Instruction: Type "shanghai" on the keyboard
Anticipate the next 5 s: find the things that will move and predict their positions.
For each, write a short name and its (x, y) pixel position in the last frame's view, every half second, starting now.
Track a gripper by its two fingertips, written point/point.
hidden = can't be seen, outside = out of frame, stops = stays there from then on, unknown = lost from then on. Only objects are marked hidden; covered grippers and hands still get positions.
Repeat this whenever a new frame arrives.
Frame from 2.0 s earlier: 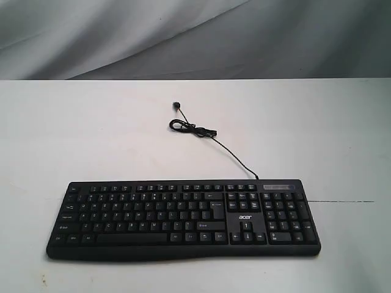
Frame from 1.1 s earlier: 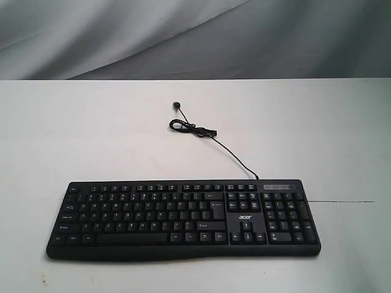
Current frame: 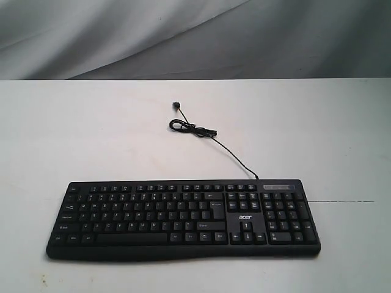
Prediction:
robot's right gripper: outside (218, 164)/(218, 164) (114, 148)/(114, 148) (71, 184)/(71, 184) (80, 206)/(80, 206) (81, 208)/(81, 208) (84, 212)/(84, 212) (86, 215)/(86, 215) (112, 205)/(112, 205) (132, 208)/(132, 208) (132, 209)/(132, 209)

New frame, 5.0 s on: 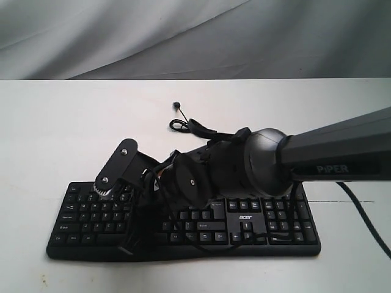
robot's right gripper: (132, 209)/(132, 209) (135, 214)/(135, 214) (131, 206)/(131, 206) (125, 197)/(125, 197) (72, 200)/(72, 200) (72, 211)/(72, 211) (73, 219)/(73, 219) (79, 199)/(79, 199) (131, 216)/(131, 216) (135, 221)/(135, 221) (135, 220)/(135, 220)

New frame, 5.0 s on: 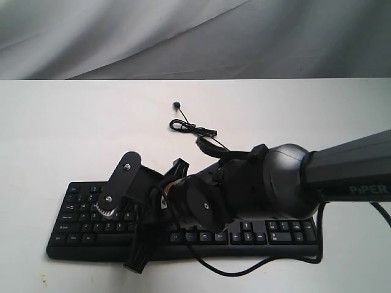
robot's right gripper: (135, 220)/(135, 220) (138, 227)/(138, 227) (125, 200)/(125, 200) (120, 202)/(120, 202) (118, 210)/(118, 210) (120, 218)/(120, 218) (128, 204)/(128, 204) (132, 212)/(132, 212) (132, 211)/(132, 211) (134, 216)/(134, 216) (113, 189)/(113, 189)

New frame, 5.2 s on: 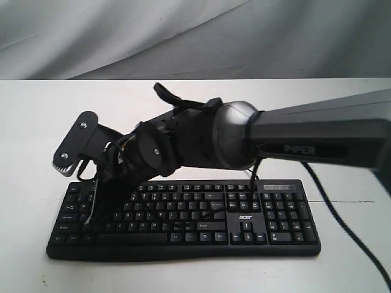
robot's right gripper: (98, 186)/(98, 186) (67, 203)/(67, 203) (69, 218)/(69, 218) (69, 219)/(69, 219) (75, 213)/(75, 213) (76, 216)/(76, 216) (84, 192)/(84, 192) (158, 194)/(158, 194) (158, 194)/(158, 194) (149, 196)/(149, 196) (151, 200)/(151, 200)

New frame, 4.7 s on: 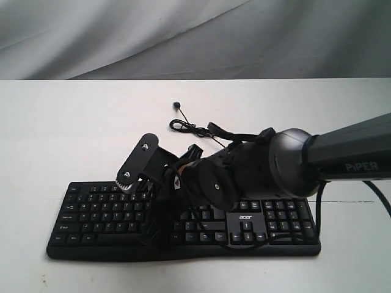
robot's right gripper: (150, 199)/(150, 199) (152, 202)/(152, 202) (153, 207)/(153, 207) (153, 205)/(153, 205) (218, 143)/(218, 143) (308, 134)/(308, 134) outside outside outside outside outside

